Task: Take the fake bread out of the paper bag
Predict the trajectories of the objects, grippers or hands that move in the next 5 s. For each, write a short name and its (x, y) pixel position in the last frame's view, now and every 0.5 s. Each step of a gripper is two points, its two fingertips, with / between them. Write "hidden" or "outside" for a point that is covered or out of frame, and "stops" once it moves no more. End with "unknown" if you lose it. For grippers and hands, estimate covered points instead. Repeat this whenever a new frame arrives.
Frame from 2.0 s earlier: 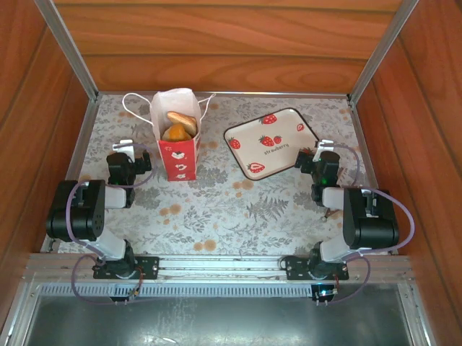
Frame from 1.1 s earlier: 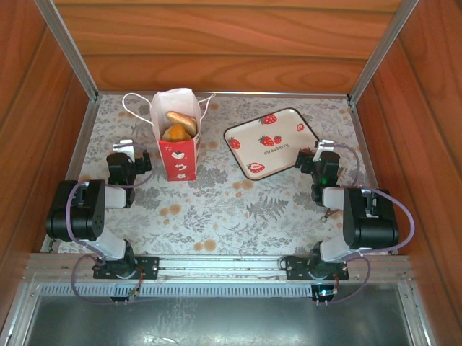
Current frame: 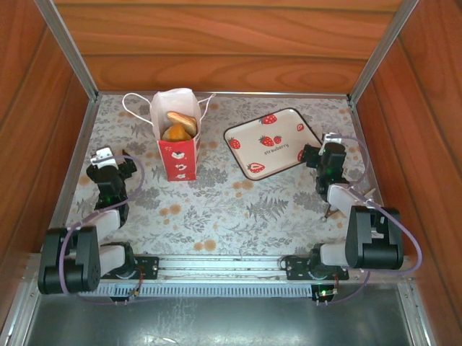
strawberry print tray: (274, 143) (274, 143) (274, 143) (274, 143) (275, 144) (277, 146) (277, 146) (277, 146) (272, 148) (265, 152) (263, 153)
robot's left gripper: (96, 159)/(123, 151) (87, 161)/(114, 149) (89, 158)/(115, 145) (89, 154)/(116, 142) (89, 151)/(116, 139) (90, 151)/(117, 140) (89, 151)/(116, 139) (88, 145)/(114, 132) stops
robot's right gripper: (308, 145)/(332, 151) (319, 127)/(341, 137) (311, 131)/(328, 140) (313, 129)/(329, 139) (302, 142)/(321, 155) (304, 142)/(320, 155) (274, 157)/(288, 164) (253, 163)/(261, 166) (232, 161)/(239, 163) (221, 163)/(230, 164) (236, 147)/(257, 151)

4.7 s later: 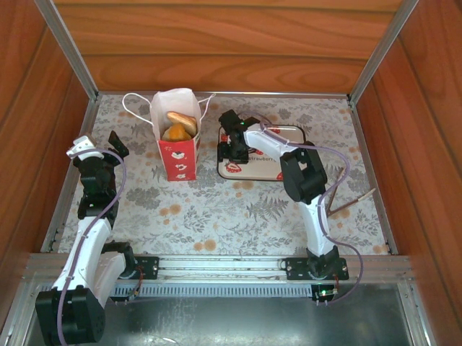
metal tongs with white tips: (344, 195) (344, 195) (344, 195) (344, 195) (343, 195) (341, 192) (333, 185) (312, 180) (287, 184) stops
robot's right gripper: (219, 161)/(236, 162) (266, 160)/(291, 169) (320, 194)/(340, 214) (325, 199)/(343, 218) (328, 191)/(345, 211) (328, 196)/(335, 204) (326, 192)/(330, 195) (302, 186)/(306, 188) (282, 193)/(287, 194) stops

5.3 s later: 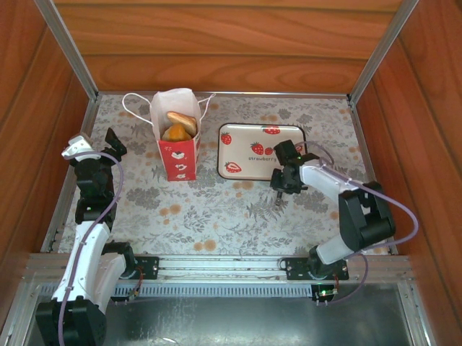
red and white paper bag: (177, 134) (177, 134) (177, 134) (177, 134) (176, 134) (175, 133) (176, 126) (183, 127) (189, 129) (193, 132) (191, 132)
metal tongs with white tips: (283, 177) (269, 154) (271, 149) (273, 151) (273, 152) (271, 151) (265, 156) (266, 162) (267, 167) stops
plump golden bread roll: (176, 134) (176, 134) (176, 134) (176, 134) (176, 134) (174, 133) (172, 127) (178, 128) (184, 134) (190, 138) hidden
flat tan bread: (183, 123) (183, 123) (183, 123) (183, 123) (183, 123) (183, 123) (183, 117) (194, 119) (201, 125) (203, 133) (201, 134)
robot's left gripper: (83, 143)/(109, 129) (79, 129)/(105, 114) (117, 117)/(142, 106) (136, 118)/(155, 111) (150, 114)/(158, 112) (151, 102)/(151, 102) (159, 87)/(160, 88) (175, 95)/(175, 95) (187, 96)/(188, 96) (196, 109)/(197, 109) (195, 108)/(195, 109)
robot's right gripper: (277, 187)/(282, 188) (262, 165)/(266, 166) (261, 162)/(266, 163) (264, 165)/(269, 166) (264, 165)/(269, 167) (261, 164)/(266, 166) (256, 167)/(260, 168) (257, 173)/(261, 174) (259, 179)/(263, 181) (258, 178)/(262, 180) (260, 175)/(264, 177)

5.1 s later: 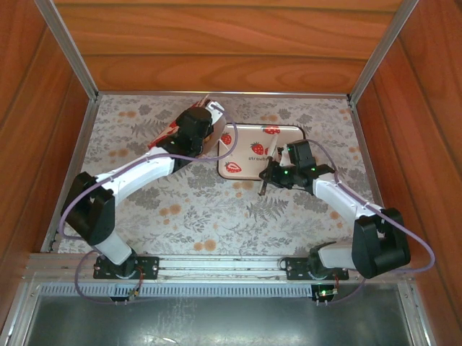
red and white paper bag: (190, 132) (188, 133) (192, 136) (190, 137) (187, 139) (188, 142) (186, 143) stops
metal tongs with white tips: (269, 164) (269, 164) (269, 166) (269, 169) (267, 166) (263, 165) (256, 160) (245, 163) (232, 168) (220, 172) (215, 171)
robot's left gripper: (195, 109)/(196, 110) (201, 111)/(202, 111) (210, 115)/(210, 116) (207, 116)/(208, 116) (206, 115)/(206, 116) (204, 112)/(205, 113) (197, 111)/(198, 111) stops
robot's right gripper: (260, 175)/(264, 177) (260, 174)/(263, 176) (261, 173)/(264, 175) (260, 176)/(263, 179) (258, 173)/(261, 178) (258, 173)/(261, 177) (253, 169)/(256, 171) (236, 185)/(241, 187) (223, 187)/(229, 190) (217, 182)/(225, 187) (214, 180)/(223, 185)

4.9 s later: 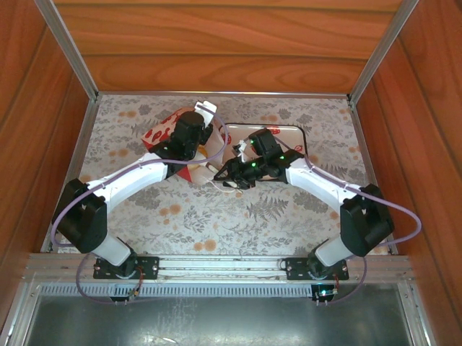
red and white paper bag: (185, 143) (184, 143) (182, 142) (182, 141) (180, 141) (174, 140) (173, 140) (176, 143) stops
metal tongs with white tips: (215, 172) (212, 170) (207, 169) (211, 169) (220, 168) (239, 169) (276, 162) (295, 159) (300, 156) (299, 153) (300, 151)
plump golden bread roll: (191, 153) (190, 153) (188, 151) (189, 151) (196, 150) (214, 148) (256, 136) (282, 139) (284, 141) (281, 141) (280, 141)
robot's left gripper: (198, 113)/(199, 113) (198, 115)/(199, 115) (197, 115)/(198, 115) (197, 115)/(197, 115) (192, 111)/(193, 111) (185, 107)/(185, 107) (184, 108)/(184, 108) (184, 112)/(185, 112) stops
robot's right gripper: (215, 179)/(223, 185) (211, 178)/(219, 184) (206, 176)/(214, 182) (210, 177)/(214, 180) (218, 176)/(222, 178) (235, 182)/(239, 184) (271, 173)/(276, 176) (288, 163)/(292, 168) (293, 160)/(296, 165) (290, 155)/(293, 162) (293, 151)/(298, 160)

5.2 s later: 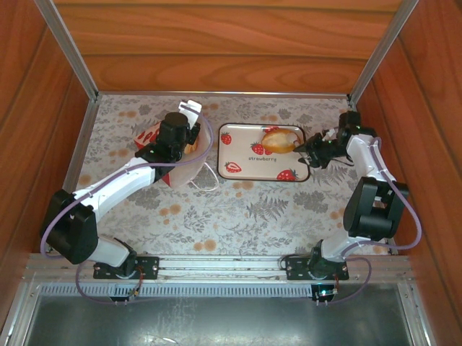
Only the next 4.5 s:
metal tongs with white tips: (302, 150) (304, 147) (295, 143) (261, 149) (234, 154) (214, 154) (208, 149) (205, 147) stops
robot's right gripper: (294, 150)/(299, 159) (296, 146)/(301, 156) (297, 143)/(301, 150) (255, 158)/(261, 161) (224, 166)/(231, 167) (211, 164)/(219, 164) (204, 160)/(214, 160) (202, 156)/(212, 156) stops

